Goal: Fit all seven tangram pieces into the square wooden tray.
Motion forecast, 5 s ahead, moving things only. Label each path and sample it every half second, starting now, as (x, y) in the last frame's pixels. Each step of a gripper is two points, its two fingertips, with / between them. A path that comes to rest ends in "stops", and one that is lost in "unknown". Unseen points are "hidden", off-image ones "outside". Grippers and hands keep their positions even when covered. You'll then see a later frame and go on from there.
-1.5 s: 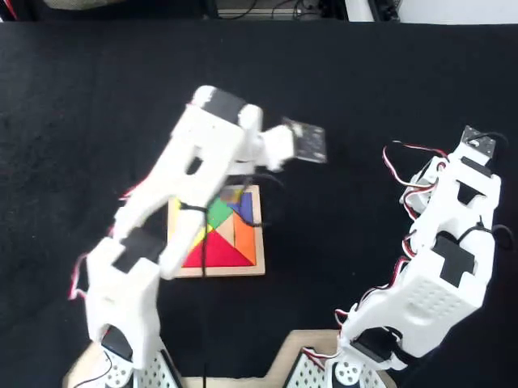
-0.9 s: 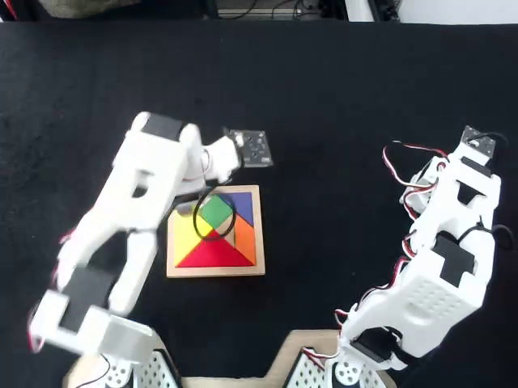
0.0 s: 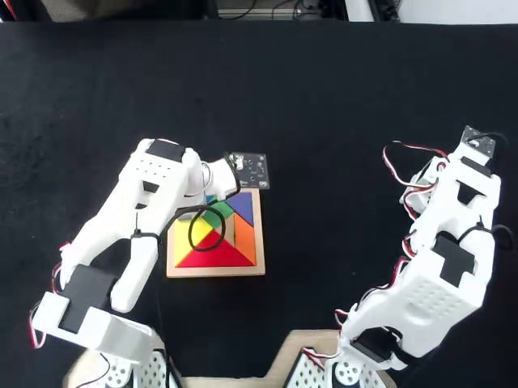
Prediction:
left gripper: (206, 200)/(191, 205) (206, 198)/(190, 203) (205, 197)/(189, 201) (202, 195)/(186, 199) (205, 196)/(186, 200) (214, 199)/(190, 202) (222, 201)/(193, 205) (202, 177)/(175, 189) (173, 147)/(151, 168) (166, 183)/(144, 202) (165, 226)/(144, 239)
right gripper: (430, 192)/(419, 187) (430, 192)/(419, 187) (430, 192)/(419, 187) (430, 192)/(419, 187) (430, 192)/(419, 187) (429, 192)/(419, 187) (429, 192)/(418, 187) (428, 192)/(417, 186) (426, 191)/(416, 185) (352, 204)/(342, 203) (278, 217)/(268, 222)

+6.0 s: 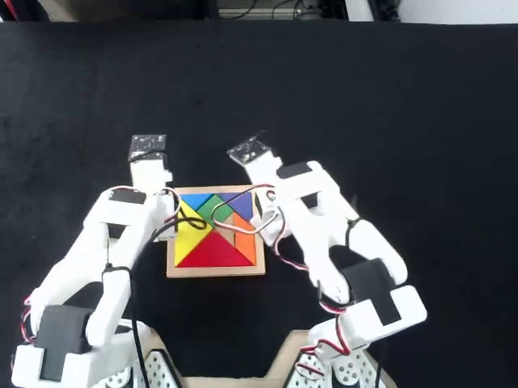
left gripper: (177, 222)/(164, 226) (171, 205)/(159, 212) (164, 188)/(153, 197) (158, 171)/(148, 182) (100, 174)/(87, 198) (87, 242)/(57, 244) (108, 226)/(93, 235) (130, 244)/(121, 249) (129, 252)/(121, 256) stops
right gripper: (271, 217)/(261, 222) (286, 193)/(275, 197) (300, 168)/(289, 172) (315, 143)/(303, 147) (359, 155)/(344, 160) (353, 220)/(339, 224) (349, 200)/(338, 202) (352, 234)/(341, 235) (350, 255)/(340, 257) (349, 259)/(338, 261) (344, 258)/(334, 259)

